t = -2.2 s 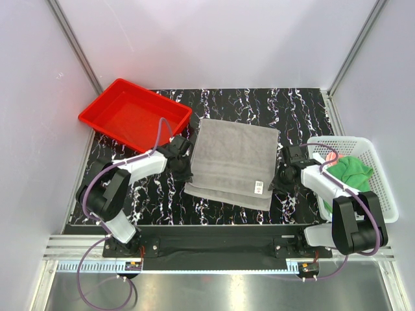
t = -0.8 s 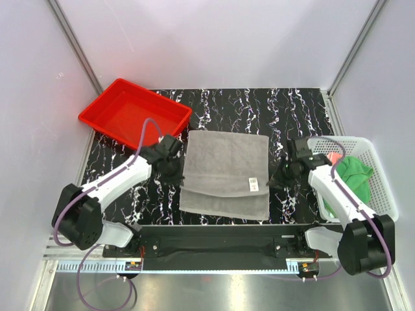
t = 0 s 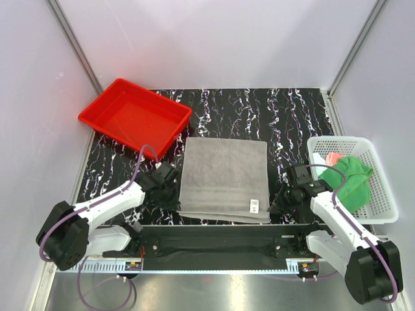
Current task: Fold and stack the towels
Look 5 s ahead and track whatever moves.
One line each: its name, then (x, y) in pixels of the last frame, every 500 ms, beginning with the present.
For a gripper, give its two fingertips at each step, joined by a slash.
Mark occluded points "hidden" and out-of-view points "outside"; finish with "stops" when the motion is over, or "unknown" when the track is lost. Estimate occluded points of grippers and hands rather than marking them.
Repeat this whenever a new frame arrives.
gray towel: (224, 180) (224, 181) (224, 181) (224, 181) (224, 181) (225, 180) (227, 178) (229, 176) (230, 174) (231, 171) (231, 164)
robot's left gripper: (179, 208)/(179, 208) (173, 213)/(182, 212) (178, 211)/(187, 210) (192, 118)/(206, 118) (194, 128)/(204, 132) (195, 123)/(203, 129) (190, 129)/(198, 135) (194, 129)/(199, 135) (196, 133)/(199, 137) (198, 133)/(198, 133) (197, 121)/(197, 121)
robot's right gripper: (269, 211)/(269, 211) (271, 207)/(273, 209) (267, 200)/(270, 203) (263, 130)/(270, 132) (262, 134)/(270, 135) (262, 140)/(266, 140) (265, 142)/(265, 142) (268, 139)/(268, 139) (269, 138)/(269, 138) (270, 135)/(270, 135) (273, 124)/(273, 124)

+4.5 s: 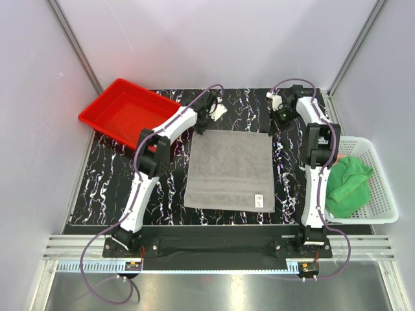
gray towel: (231, 171) (231, 163) (231, 165) (231, 175) (231, 180) stops
robot's left gripper: (198, 132)/(198, 132) (197, 121)/(197, 121) (193, 126)/(193, 126) (191, 155)/(191, 155) (191, 174)/(191, 174) (189, 179)/(197, 186) (179, 182)/(192, 184) (174, 193)/(188, 193) (178, 191)/(190, 189) (184, 193)/(188, 193) (186, 190)/(186, 190)
robot's right gripper: (270, 135)/(270, 135) (274, 123)/(274, 123) (273, 133)/(273, 133) (276, 159)/(276, 159) (273, 177)/(273, 177) (270, 175)/(275, 172) (268, 168)/(271, 169) (274, 196)/(277, 197) (271, 189)/(277, 192) (271, 192)/(274, 194) (274, 192)/(274, 192)

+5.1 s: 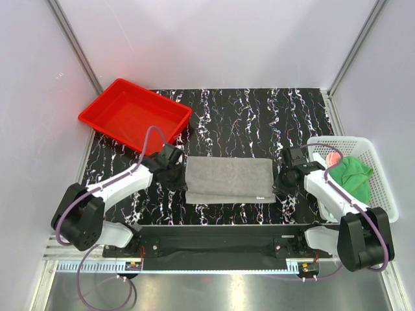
gray towel: (231, 180) (231, 182) (230, 186) (230, 186) (230, 186) (230, 186) (229, 185) (218, 178) (192, 158) (173, 137) (159, 127)
robot's left gripper: (186, 188)/(186, 188) (188, 189)/(188, 189) (187, 206)/(187, 206) (177, 187)/(190, 185) (179, 194)/(191, 192) (185, 191)/(194, 189) (191, 187)/(191, 187) (183, 171)/(183, 171) (165, 137)/(165, 137) (139, 111)/(139, 111) (123, 106)/(124, 106)
robot's right gripper: (274, 191)/(274, 191) (277, 187)/(277, 187) (277, 199)/(277, 199) (266, 184)/(271, 187) (264, 195)/(266, 196) (248, 198)/(250, 200) (240, 178)/(255, 186) (243, 175)/(259, 182) (242, 173)/(259, 180) (242, 166)/(260, 170) (238, 157)/(257, 160)

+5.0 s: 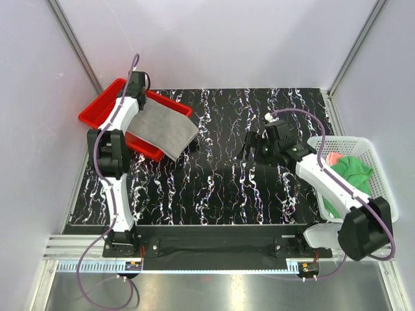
gray towel: (160, 128) (146, 122) (141, 120) stops
green towel: (346, 185) (346, 185) (346, 185) (346, 185) (346, 185) (344, 183) (296, 119) (234, 139) (234, 187) stops
robot's left gripper: (124, 107)/(124, 107) (114, 103)/(114, 103) (114, 91)/(134, 94) (182, 97)/(204, 103) (184, 131)/(204, 135) (182, 130)/(203, 134) (177, 130)/(198, 132) (162, 135)/(182, 135) (173, 166)/(191, 166) (152, 148)/(170, 143) (148, 147)/(166, 142)
robot's right gripper: (238, 158)/(257, 161) (231, 148)/(250, 150) (232, 132)/(251, 136) (318, 140)/(335, 155) (331, 164)/(345, 177) (343, 172)/(343, 172) (334, 105)/(334, 105) (264, 154)/(264, 154) (251, 154)/(260, 159) (208, 131)/(213, 130) (200, 140)/(205, 139)

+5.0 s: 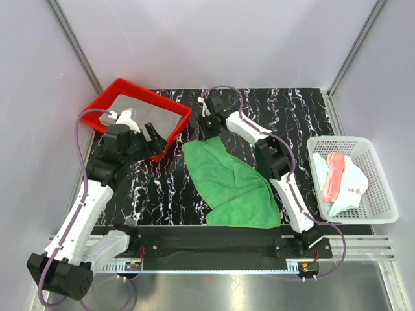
green towel: (233, 186) (233, 186) (233, 186) (233, 186) (233, 185) (233, 183) (233, 183) (233, 179) (233, 158) (239, 132) (241, 142)
robot's left gripper: (148, 147)/(166, 142) (149, 147)/(167, 143) (150, 148)/(168, 144) (151, 148)/(168, 144) (168, 147)/(183, 145) (181, 139)/(192, 138) (183, 145)/(191, 145) (188, 144)/(188, 144) (188, 102)/(188, 102) (188, 109)/(188, 109) (198, 97)/(198, 97)
robot's right gripper: (200, 140)/(205, 139) (199, 139)/(204, 138) (196, 140)/(202, 139) (199, 141)/(201, 141) (210, 134)/(210, 134) (238, 133)/(238, 133) (242, 135)/(242, 135) (244, 136)/(244, 136) (259, 90)/(259, 90) (302, 110)/(302, 110) (297, 101)/(297, 101)

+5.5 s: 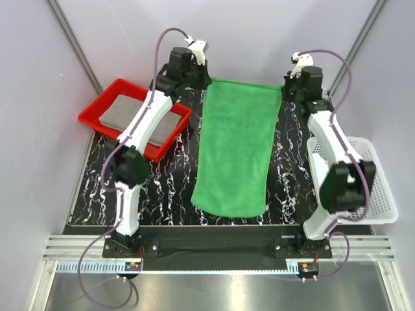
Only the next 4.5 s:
robot's left gripper: (211, 80)/(211, 80) (213, 99)/(213, 99) (204, 119)/(204, 119) (198, 147)/(202, 149) (192, 146)/(204, 149) (197, 162)/(209, 163) (201, 158)/(212, 159) (201, 163)/(206, 163) (199, 169)/(202, 169) (197, 160)/(207, 158)
robot's right gripper: (283, 89)/(283, 89) (274, 99)/(274, 99) (274, 125)/(274, 125) (269, 156)/(270, 156) (264, 167)/(269, 170) (266, 161)/(271, 163) (268, 159)/(274, 162) (261, 165)/(264, 167) (262, 175)/(264, 177) (267, 156)/(273, 159)

